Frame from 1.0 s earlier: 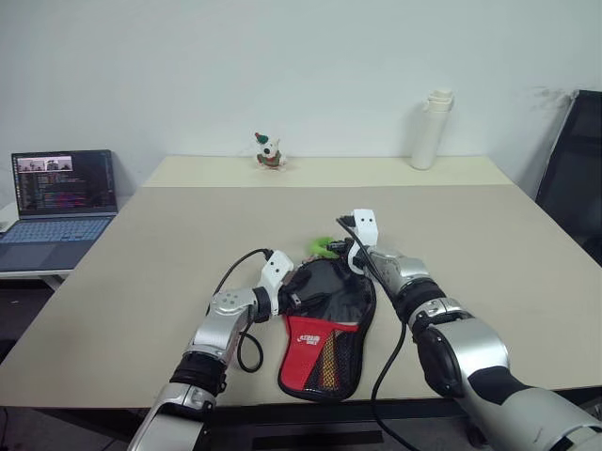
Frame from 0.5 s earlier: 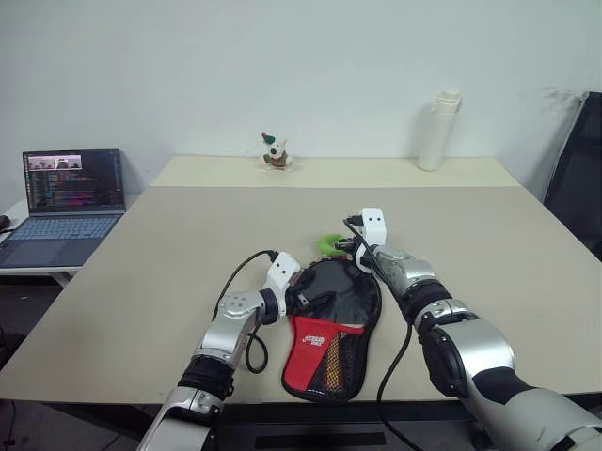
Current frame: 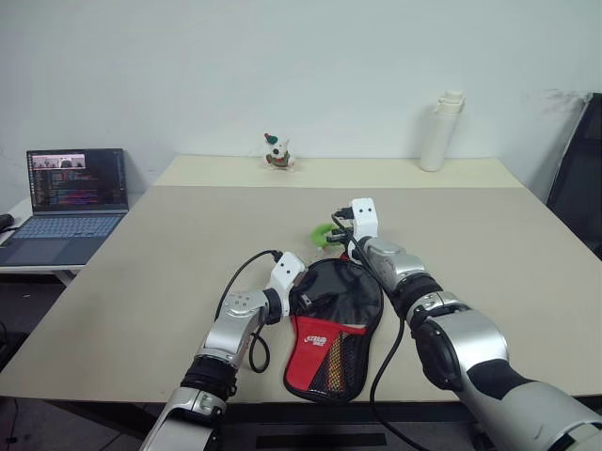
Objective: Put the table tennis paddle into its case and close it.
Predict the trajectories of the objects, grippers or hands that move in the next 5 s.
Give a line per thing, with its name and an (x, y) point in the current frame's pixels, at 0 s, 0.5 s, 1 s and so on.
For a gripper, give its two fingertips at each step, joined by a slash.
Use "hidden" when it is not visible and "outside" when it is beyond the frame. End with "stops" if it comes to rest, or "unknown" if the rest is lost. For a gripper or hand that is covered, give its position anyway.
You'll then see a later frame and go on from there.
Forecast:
black and red paddle case: (334, 328) (335, 328) (335, 328) (338, 328) (349, 328) (356, 328) (361, 329) (365, 330) (369, 331) (364, 331) (362, 327)
green plush zipper charm: (325, 236) (328, 239) (332, 221) (378, 232) (416, 270) (411, 330) (409, 390) (391, 422) (373, 433) (373, 417) (371, 411)
left gripper: (335, 293)/(337, 297) (336, 293)/(338, 297) (336, 293)/(338, 297) (339, 293)/(341, 297) (349, 294)/(350, 297) (356, 292)/(358, 296) (361, 291)/(363, 295) (365, 291)/(367, 295) (369, 292)/(371, 296) (347, 280)/(364, 299) (273, 282)/(292, 305)
right gripper: (325, 234)/(326, 238) (327, 238)/(328, 241) (331, 221)/(332, 225) (378, 230)/(379, 235) (415, 269)/(415, 274) (409, 334)/(407, 339) (411, 396)/(408, 403) (397, 435)/(396, 442) (388, 439)/(388, 445) (391, 344)/(388, 365) (401, 276)/(394, 294)

